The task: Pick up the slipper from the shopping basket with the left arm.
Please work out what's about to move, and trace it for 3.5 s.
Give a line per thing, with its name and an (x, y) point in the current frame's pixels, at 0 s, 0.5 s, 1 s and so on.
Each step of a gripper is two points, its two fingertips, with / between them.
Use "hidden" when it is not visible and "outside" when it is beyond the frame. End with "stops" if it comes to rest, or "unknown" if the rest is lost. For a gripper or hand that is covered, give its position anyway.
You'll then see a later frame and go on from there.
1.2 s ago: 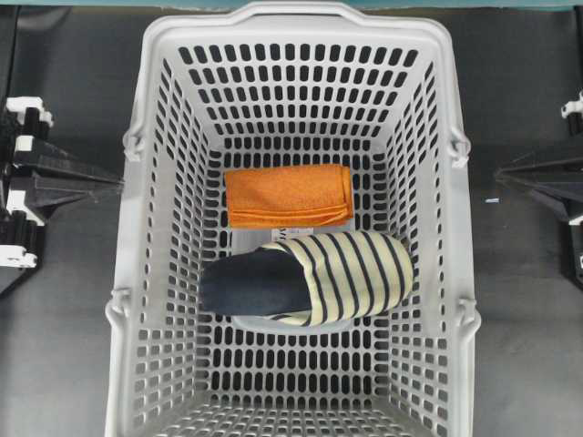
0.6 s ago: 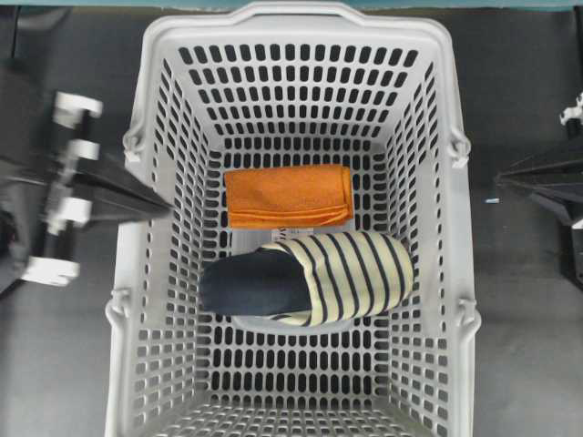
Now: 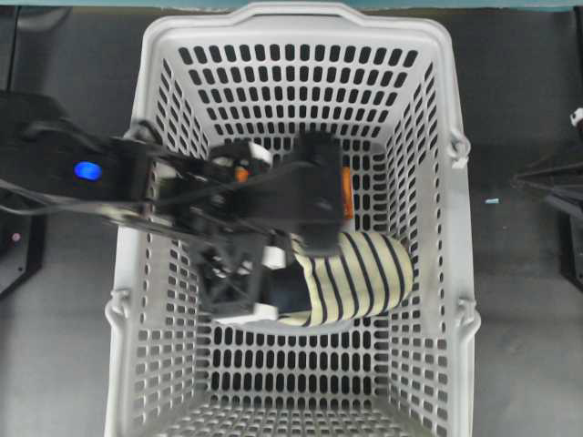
striped slipper with navy insole: (306, 279) (306, 279) (306, 279) (306, 279) (296, 281) (288, 276) (302, 261) (297, 265)
robot's left gripper: (297, 250)/(297, 257) (343, 244)/(346, 314) (343, 255)/(346, 327) (324, 263)/(327, 315) (323, 280)/(323, 289) (309, 256)/(309, 268) (334, 257)/(333, 270) (331, 262)/(330, 274)
robot's right gripper: (537, 193)/(534, 178) (540, 202)/(537, 188) (539, 204)/(536, 190) (539, 209)/(536, 195) (538, 215)/(535, 201) stops

